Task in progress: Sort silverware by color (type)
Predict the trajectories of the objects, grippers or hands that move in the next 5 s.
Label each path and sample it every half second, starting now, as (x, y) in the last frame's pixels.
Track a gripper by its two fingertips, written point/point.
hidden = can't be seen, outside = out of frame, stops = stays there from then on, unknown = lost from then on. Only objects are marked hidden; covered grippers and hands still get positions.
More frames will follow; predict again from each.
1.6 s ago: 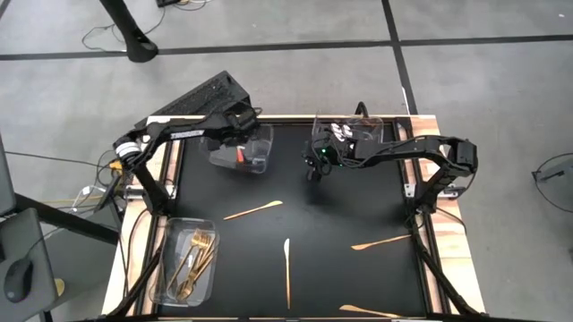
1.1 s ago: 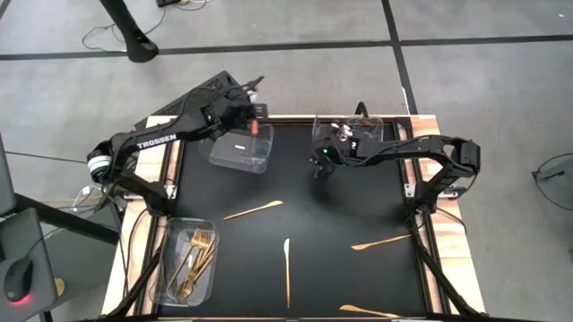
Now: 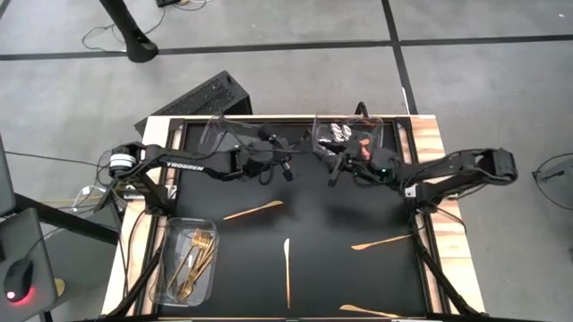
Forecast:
left gripper: (300, 146)/(301, 148) (301, 144)/(305, 154) (294, 148)/(299, 161) (275, 159)/(279, 173) (269, 162)/(272, 176) (267, 164)/(269, 178) (253, 195)/(256, 209) (247, 205)/(250, 221) (248, 206)/(251, 220) (249, 207)/(252, 216) (254, 203)/(255, 207)
right gripper: (317, 146)/(313, 156) (310, 141)/(308, 147) (314, 137)/(313, 141) (334, 135)/(333, 139) (341, 136)/(340, 141) (344, 138)/(342, 144) (338, 142)/(333, 151) (331, 146)/(325, 156) (327, 150)/(322, 160) (325, 153)/(320, 164) (321, 160)/(316, 170)

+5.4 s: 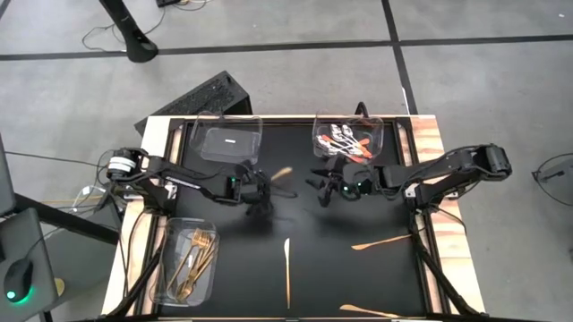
gold knife: (268, 182) (281, 167) (284, 168) (286, 169) hidden hidden hidden hidden hidden hidden hidden
left gripper: (264, 182)/(266, 185) (279, 166)/(281, 169) (283, 167)/(285, 170) (287, 169)/(288, 172) (291, 174)/(292, 177) (287, 175)/(288, 178) (272, 175)/(273, 179) (257, 176)/(258, 179) (244, 171)/(245, 174) (239, 143)/(241, 146) (237, 130)/(239, 133)
right gripper: (311, 170)/(305, 181) (298, 157)/(292, 165) (295, 159)/(291, 165) (292, 162)/(290, 166) (289, 167)/(288, 171) (290, 168)/(289, 173) (301, 170)/(300, 175) (311, 171)/(310, 178) (322, 173)/(320, 181) (332, 177)/(329, 190) (337, 179)/(332, 195)

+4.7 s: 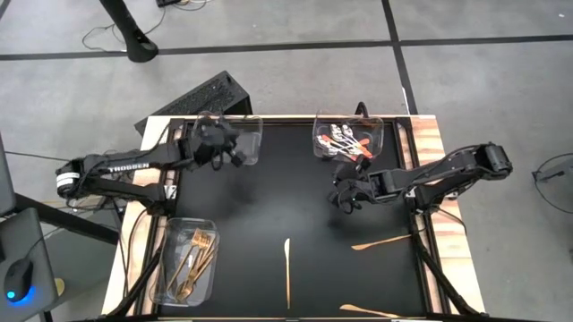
gold knife: hidden hidden hidden hidden (230, 129) (231, 130) (232, 131) (235, 136) (234, 145) stops
left gripper: (237, 131)/(239, 134) (237, 130)/(239, 132) (236, 128)/(238, 130) (238, 126)/(240, 129) (231, 127)/(233, 130) (229, 129)/(231, 132) (230, 130)/(233, 134) (233, 132)/(237, 137) (238, 129)/(248, 138) (275, 147)/(277, 162) (282, 171)/(282, 182)
right gripper: (337, 178)/(332, 193) (337, 180)/(332, 196) (337, 182)/(332, 198) (343, 189)/(339, 203) (342, 187)/(337, 202) (341, 187)/(337, 202) (341, 187)/(337, 202) (341, 187)/(337, 202) (343, 187)/(339, 201) (359, 218)/(363, 231) (371, 235)/(375, 247)

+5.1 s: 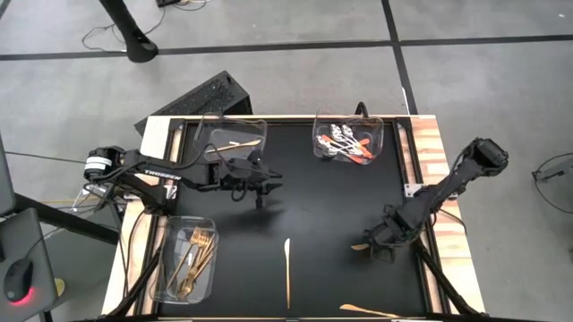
gold knife: (380, 242) (380, 243) (376, 242) (359, 232) (341, 222) (340, 222) (339, 222) (334, 225) stops
right gripper: (373, 237)/(377, 250) (374, 240)/(376, 247) (372, 239)/(372, 243) (358, 230)/(355, 233) (343, 222)/(339, 224) stops

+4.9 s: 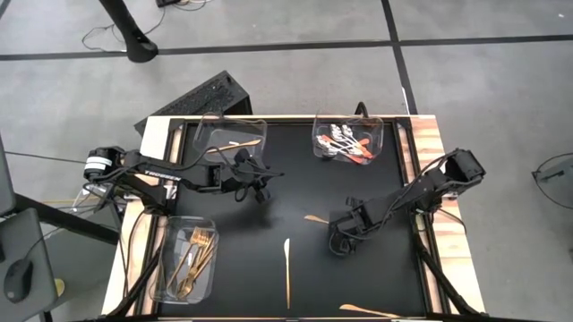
gold knife: (333, 224) (335, 219) (336, 216) (329, 224) (321, 235) (321, 235) (321, 235) (324, 233) (330, 231) (335, 231) (339, 228)
right gripper: (338, 224)/(337, 228) (340, 220)/(337, 224) (342, 221)/(337, 224) (341, 217)/(336, 224) (339, 212)/(335, 224) (323, 229)/(316, 237) (322, 233)/(319, 237) (325, 231)/(322, 235) (331, 229)/(327, 232) (337, 230)/(333, 233) (340, 226)/(337, 229)

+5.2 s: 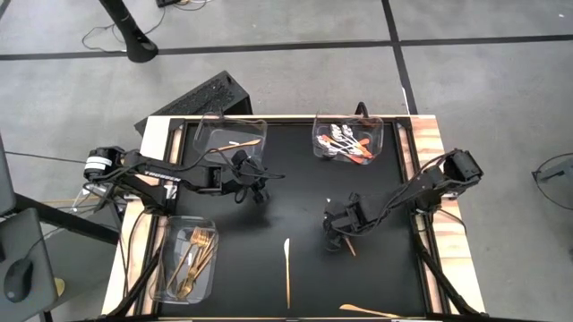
gold knife: (341, 226) (342, 226) (342, 226) (343, 226) (342, 227) (342, 227) (343, 226) (343, 225) (343, 224) (346, 222) (351, 219)
right gripper: (342, 224)/(338, 227) (343, 224)/(339, 227) (344, 224)/(340, 227) (344, 225)/(340, 227) (343, 225)/(339, 228) (343, 225)/(340, 229) (345, 224)/(341, 227) (345, 224)/(341, 226) (345, 223)/(341, 226) (348, 221)/(344, 224) (352, 218)/(348, 221)

